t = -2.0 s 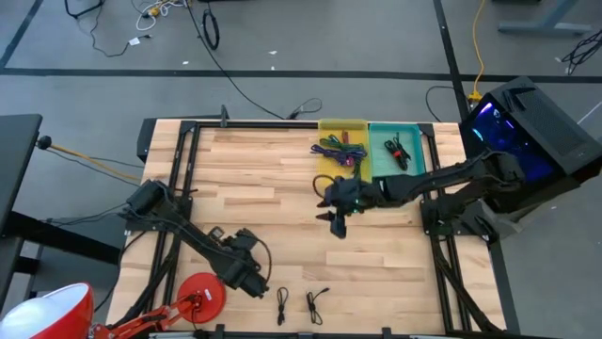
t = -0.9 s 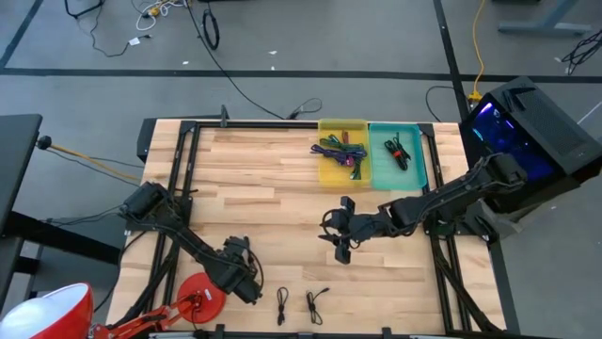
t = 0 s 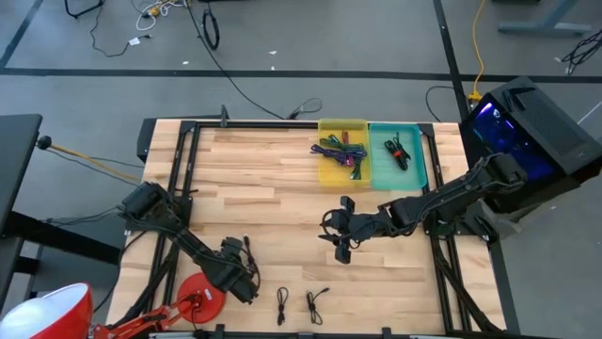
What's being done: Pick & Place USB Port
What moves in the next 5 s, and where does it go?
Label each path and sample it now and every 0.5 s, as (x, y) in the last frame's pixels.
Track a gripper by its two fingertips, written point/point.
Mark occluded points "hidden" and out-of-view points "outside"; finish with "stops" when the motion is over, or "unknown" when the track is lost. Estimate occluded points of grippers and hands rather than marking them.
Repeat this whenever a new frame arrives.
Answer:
bundled black USB cable: hidden (252, 243) (290, 250) (308, 246) (304, 244) (305, 248) (305, 249) (309, 245) (329, 218) (379, 169) (391, 166)
robot's left gripper: (225, 262)/(227, 264) (249, 244)/(250, 245) (290, 247)/(291, 249) (309, 243)/(309, 244) (305, 243)/(306, 244) (305, 247)/(306, 248) (306, 249)/(306, 250) (305, 247)/(307, 253) (279, 242)/(283, 251) (262, 245)/(266, 253) (262, 246)/(266, 254)
robot's right gripper: (319, 237)/(321, 226) (314, 239)/(315, 229) (312, 257)/(309, 245) (312, 255)/(309, 243) (310, 250)/(309, 240) (310, 250)/(309, 240) (310, 250)/(309, 241) (309, 245)/(309, 244) (323, 215)/(323, 215) (383, 165)/(383, 165) (411, 156)/(411, 156)

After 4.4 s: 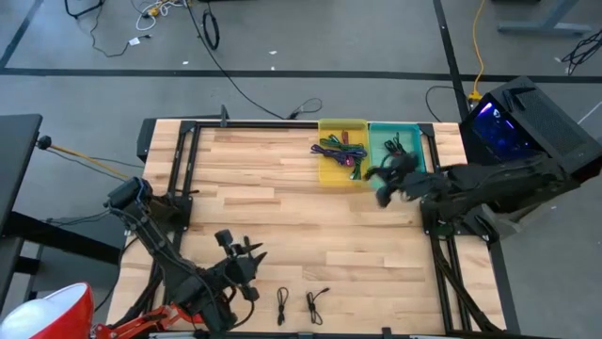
bundled black USB cable: (376, 169) (388, 167) (400, 164) (407, 163) stops
robot's left gripper: (263, 244)/(266, 252) (262, 246)/(265, 254) (263, 248)/(266, 256) (263, 247)/(267, 256) (263, 250)/(267, 258) (258, 235)/(262, 242) (241, 239)/(247, 243) (250, 247)/(258, 252) (252, 248)/(261, 253) (243, 250)/(251, 254) (246, 250)/(254, 255)
robot's right gripper: (373, 170)/(373, 170) (410, 158)/(410, 158) (416, 155)/(417, 155) (416, 152)/(425, 150) (373, 189)/(378, 185) (354, 238)/(350, 230) (350, 260)/(346, 249) (348, 254)/(345, 243) stops

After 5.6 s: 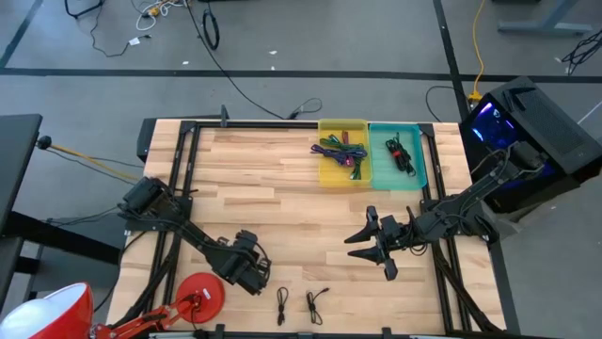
bundled black USB cable: hidden hidden (306, 239) (329, 236) (338, 232) (338, 229) (337, 229) (339, 231) (343, 235) (342, 231) (361, 202)
robot's left gripper: (247, 252)/(253, 255) (263, 243)/(263, 244) (309, 243)/(309, 244) (332, 235)/(332, 235) (339, 236)/(339, 237) (337, 236)/(337, 237) (336, 235)/(336, 235) (336, 237)/(336, 238) (338, 239)/(339, 240) (340, 235)/(342, 240) (318, 243)/(319, 247)
robot's right gripper: (348, 254)/(345, 243) (348, 254)/(345, 243) (343, 251)/(341, 240) (342, 250)/(340, 238) (340, 241)/(339, 230) (338, 237)/(337, 227) (338, 239)/(337, 228) (338, 238)/(337, 228) (338, 238)/(337, 228) (335, 232)/(335, 231) (357, 193)/(357, 193)

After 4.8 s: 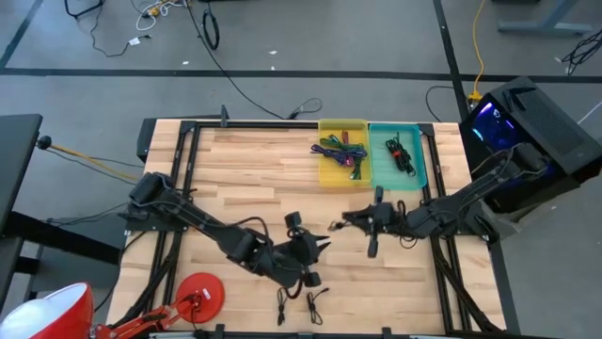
bundled black USB cable: (342, 224) (389, 169) (412, 153) (404, 159) (397, 167) stops
robot's left gripper: (329, 236)/(331, 241) (300, 256)/(301, 260) (290, 274)/(291, 279) (288, 277)/(289, 282) (288, 277)/(288, 282) (286, 275)/(287, 280) (283, 274)/(284, 278) (281, 279)/(283, 283) (274, 290)/(278, 296) (277, 292)/(283, 301) (280, 290)/(285, 298)
robot's right gripper: (341, 216)/(342, 215) (389, 160)/(390, 160) (410, 142)/(410, 142) (408, 143)/(409, 142) (400, 141)/(403, 140) (398, 134)/(409, 132) (354, 192)/(356, 187) (345, 229)/(345, 221) (339, 236)/(339, 228) stops

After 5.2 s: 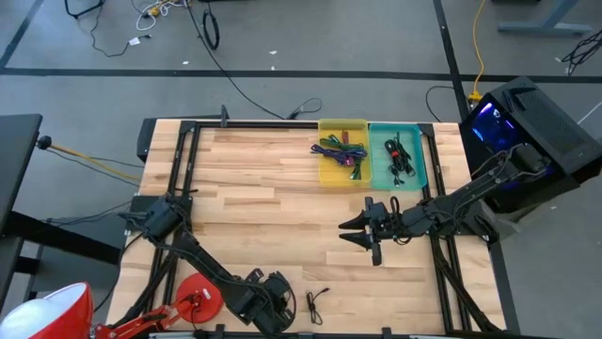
bundled black USB cable: hidden hidden (305, 251) (318, 246) (345, 246) (352, 245) (355, 239) (350, 199) (373, 158) (377, 155) (378, 154)
robot's left gripper: (280, 292)/(285, 299) (289, 281)/(289, 282) (307, 243)/(308, 244) (318, 240)/(318, 240) (349, 239)/(349, 239) (354, 241)/(354, 242) (357, 241)/(357, 242) (319, 204)/(321, 209) (282, 200)/(283, 203) (276, 194)/(278, 197) (277, 203)/(279, 206)
robot's right gripper: (339, 236)/(339, 227) (339, 236)/(339, 228) (337, 249)/(334, 239) (337, 250)/(333, 240) (339, 255)/(335, 244) (339, 252)/(335, 242) (336, 242)/(335, 239) (344, 195)/(344, 194) (374, 152)/(375, 151) (383, 154)/(386, 152) (379, 148)/(391, 142)

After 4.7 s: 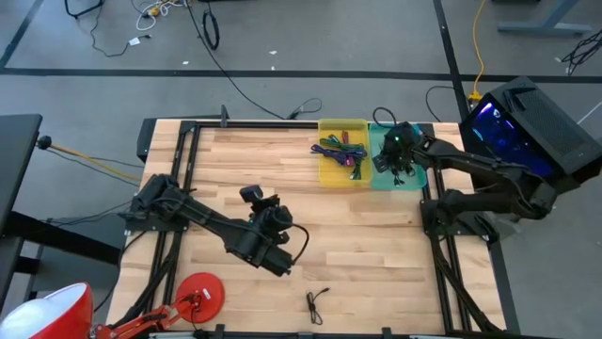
bundled black USB cable: (315, 306) (315, 306) (315, 306) (315, 306) (315, 306) (315, 306) (315, 306) (316, 275) (318, 240) (320, 208) (325, 203)
robot's left gripper: (276, 195)/(278, 198) (291, 221)/(291, 225) (299, 250)/(300, 254) (306, 285)/(307, 289) (308, 287)/(309, 293) (306, 287)/(309, 298) (308, 289)/(310, 298) (309, 291)/(309, 292) (303, 243)/(303, 243) (315, 200)/(315, 200) (325, 192)/(325, 192)
robot's right gripper: (381, 153)/(390, 149) (362, 158)/(371, 152) (349, 183)/(352, 172) (348, 183)/(352, 172) (348, 183)/(352, 172) (348, 183)/(351, 173) (348, 185)/(351, 174) (348, 185)/(351, 174) (349, 188)/(351, 177) (342, 205)/(341, 193) (330, 208)/(328, 196)

